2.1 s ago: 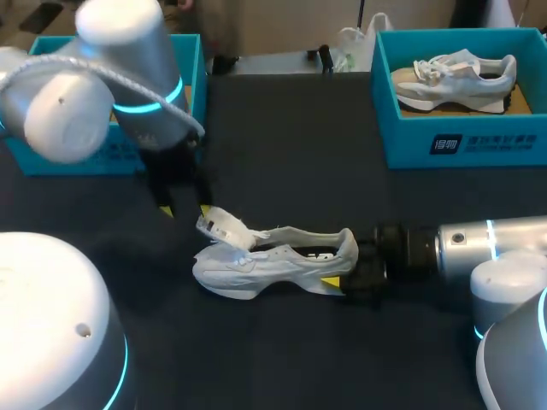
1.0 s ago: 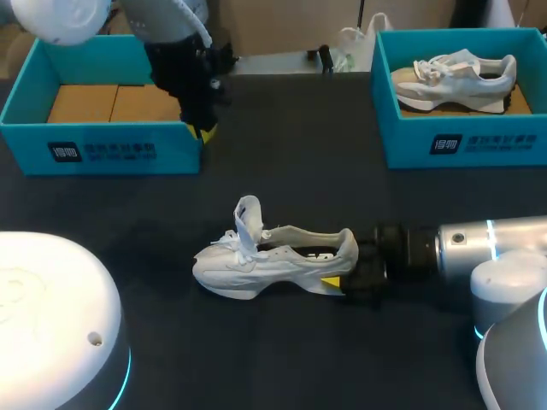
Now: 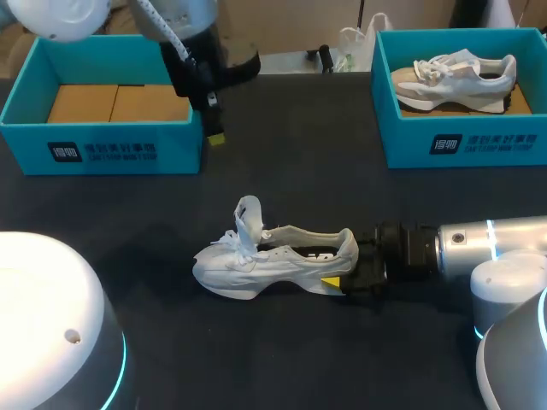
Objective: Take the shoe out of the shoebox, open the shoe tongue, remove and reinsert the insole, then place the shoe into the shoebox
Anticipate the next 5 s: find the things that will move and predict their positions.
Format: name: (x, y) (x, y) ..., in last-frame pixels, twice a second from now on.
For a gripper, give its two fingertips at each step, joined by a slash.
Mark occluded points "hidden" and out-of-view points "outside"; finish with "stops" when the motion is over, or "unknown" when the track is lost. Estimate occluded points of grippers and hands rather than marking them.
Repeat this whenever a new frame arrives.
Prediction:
robot's left gripper: (218, 143)/(218, 143) (228, 158)/(228, 159) (258, 190)/(258, 190) (269, 192)/(269, 193) (290, 215)/(290, 216) (305, 226)/(304, 227) (308, 243)/(308, 244) (307, 252)/(307, 253) (293, 257)/(293, 258) (280, 266)/(280, 267) (283, 261)/(281, 273)

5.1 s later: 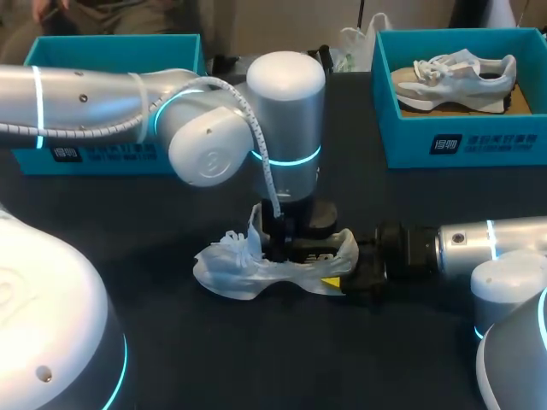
blue and black insole: (279, 262) (279, 262) (279, 262) (279, 256) (279, 249) (281, 243) (284, 240) (288, 239) stops
robot's left gripper: (283, 262)/(281, 274) (286, 263)/(284, 277) (285, 257)/(285, 265) (285, 252)/(286, 256) (283, 237)/(283, 240) (287, 231)/(288, 234) (303, 230)/(304, 233) (310, 213)/(314, 242) (309, 214)/(313, 242) (314, 212)/(319, 242) (316, 214)/(324, 243)

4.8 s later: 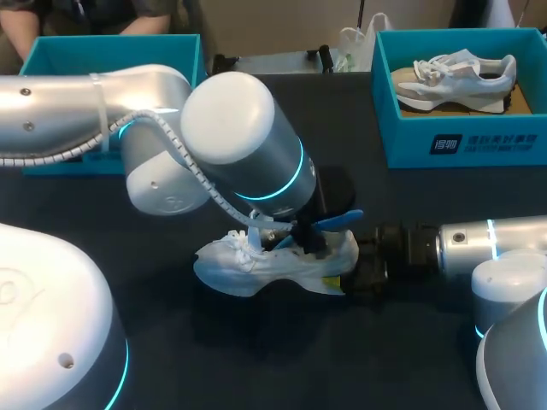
blue and black insole: (291, 240) (291, 240) (291, 239) (291, 238) (297, 236) (320, 228) (343, 209) (365, 188) (368, 179) (369, 148) (353, 116)
robot's left gripper: (314, 214)/(321, 244) (318, 214)/(325, 241) (316, 220)/(322, 239) (320, 222)/(324, 236) (326, 226)/(327, 228) (352, 215)/(353, 217) (387, 196)/(388, 198) (397, 177)/(397, 179) (395, 176)/(395, 178) (398, 130)/(398, 132) (381, 85)/(381, 88)

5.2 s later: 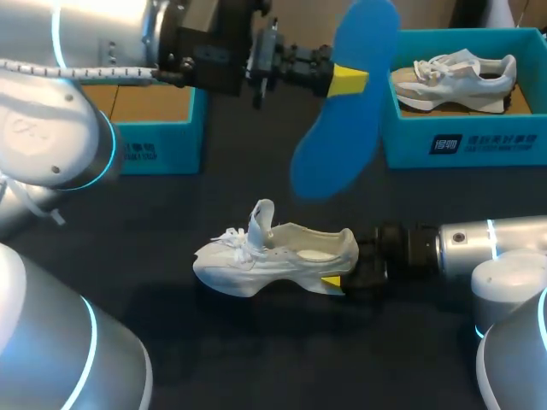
blue and black insole: (344, 104) (331, 97) (281, 95) (262, 110) stops
robot's left gripper: (366, 81)/(366, 83) (347, 71)/(347, 73) (294, 73)/(293, 75) (272, 76)/(272, 77) stops
robot's right gripper: (323, 280)/(325, 248) (323, 280)/(325, 248) (323, 280)/(325, 248) (323, 280)/(325, 248) (325, 282)/(328, 245) (340, 279)/(343, 239) (347, 272)/(346, 233) (341, 259)/(341, 221) (336, 258)/(339, 219) (331, 260)/(334, 220) (321, 248)/(322, 207)

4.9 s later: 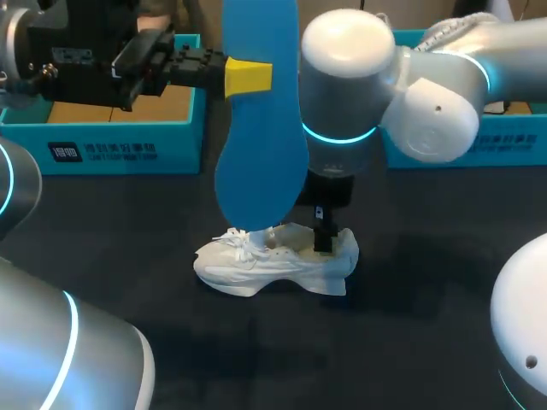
white sneaker: (275, 259) (275, 259) (275, 259) (276, 257) (279, 255) (273, 241) (267, 241) (266, 254) (276, 259) (287, 258) (298, 258)
robot's right gripper: (322, 252)/(324, 212) (314, 241)/(311, 201) (310, 249)/(308, 212) (307, 241)/(305, 225) (307, 235)/(307, 234) (306, 228)/(307, 227) (299, 237)/(300, 235) (291, 257)/(293, 257) (294, 268)/(296, 267) (309, 270)/(311, 270) (314, 273)/(316, 273)

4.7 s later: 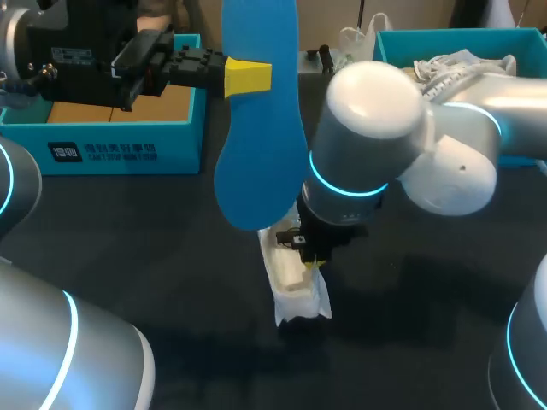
white sneaker: (292, 255) (302, 260) (303, 264) stops
blue and black insole: (262, 108) (262, 108) (262, 108) (262, 108) (262, 108) (262, 108) (262, 108) (262, 108) (261, 103) (261, 91) (261, 79)
robot's left gripper: (270, 76)/(270, 78) (270, 76)/(270, 78) (270, 76)/(270, 78) (270, 76)/(270, 78) (270, 76)/(270, 78) (270, 76)/(270, 78) (270, 76)/(270, 78) (270, 76)/(270, 78) (270, 76)/(270, 78) (267, 68)/(267, 71) (266, 64)/(266, 68)
robot's right gripper: (309, 265)/(311, 265) (316, 276)/(318, 276) (313, 281)/(323, 281) (302, 251)/(345, 254) (317, 232)/(361, 240) (341, 198)/(377, 213) (354, 197)/(376, 214) (355, 189)/(373, 210) (343, 175)/(353, 201) stops

